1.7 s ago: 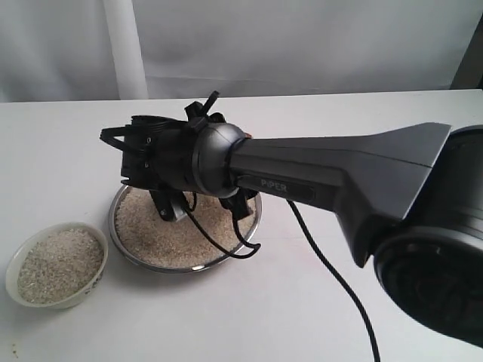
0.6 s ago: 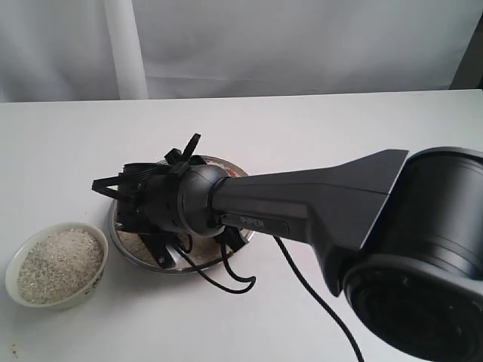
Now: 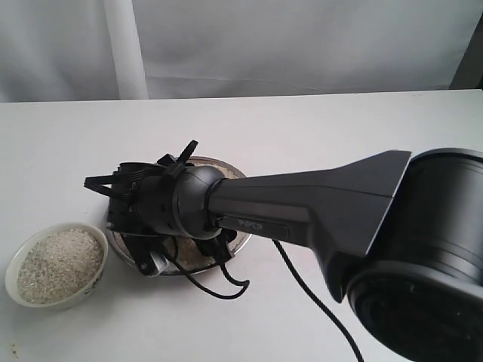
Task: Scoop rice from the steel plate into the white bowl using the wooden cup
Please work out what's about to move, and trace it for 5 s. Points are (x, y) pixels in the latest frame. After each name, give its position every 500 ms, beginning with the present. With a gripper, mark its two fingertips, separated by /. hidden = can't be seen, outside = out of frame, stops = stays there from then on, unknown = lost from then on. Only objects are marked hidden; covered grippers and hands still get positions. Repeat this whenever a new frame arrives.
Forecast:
wooden cup: hidden hidden (192, 215) (179, 217) (171, 214) hidden hidden hidden hidden (89, 192) (71, 198)
steel plate of rice: (180, 216) (176, 216) (174, 216) (173, 215) stops
robot's right gripper: (225, 231)/(200, 191) (203, 242)/(185, 198) (183, 244)/(178, 196) (172, 246)/(180, 199) (151, 239)/(167, 194) (137, 234)/(158, 189) (119, 217)/(147, 171) (109, 215)/(132, 164) (63, 204)/(53, 143) (96, 215)/(62, 169) (83, 215)/(36, 178)

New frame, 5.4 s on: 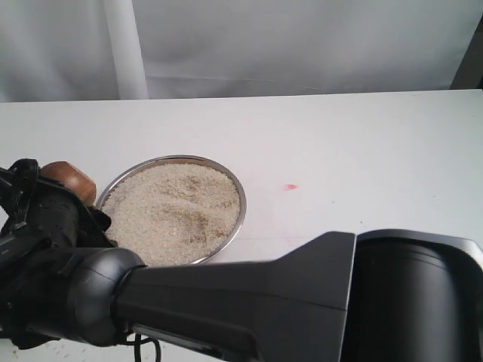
wooden cup: (66, 189) (63, 186) (60, 183) (91, 177) (130, 171) (188, 149) (273, 104) (305, 110) (317, 121) (328, 133) (333, 166)
robot's right gripper: (80, 203)/(29, 169) (72, 189)/(15, 159) (78, 188)/(18, 163) (70, 188)/(51, 132) (56, 216)/(87, 157) (166, 182)/(206, 131) (246, 113)/(299, 83) (268, 131)/(315, 105) (271, 129)/(319, 102) (282, 133)/(330, 112) (302, 177)/(348, 162)

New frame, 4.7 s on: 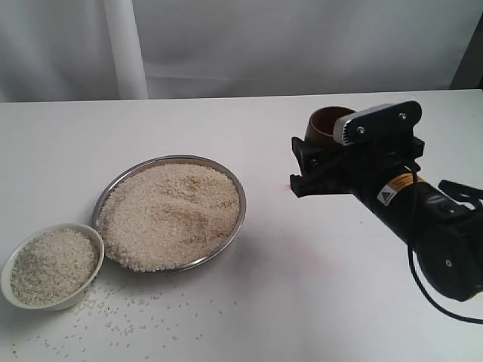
wooden cup: (332, 138) (333, 184) (334, 206) (332, 210) (333, 211) stops
robot's right gripper: (296, 144)/(345, 128) (302, 192)/(346, 177) (303, 213)/(345, 197) (300, 215)/(341, 198) (299, 216)/(342, 198) (294, 165)/(352, 146) (284, 107)/(337, 90) (370, 128)/(371, 128) (376, 125)/(376, 125) (366, 144)/(366, 144) (399, 169)/(399, 169)

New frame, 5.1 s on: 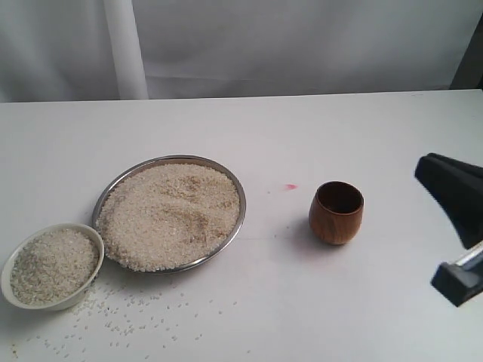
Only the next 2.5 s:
robot's right gripper: (427, 161)/(427, 161) outside outside outside stops

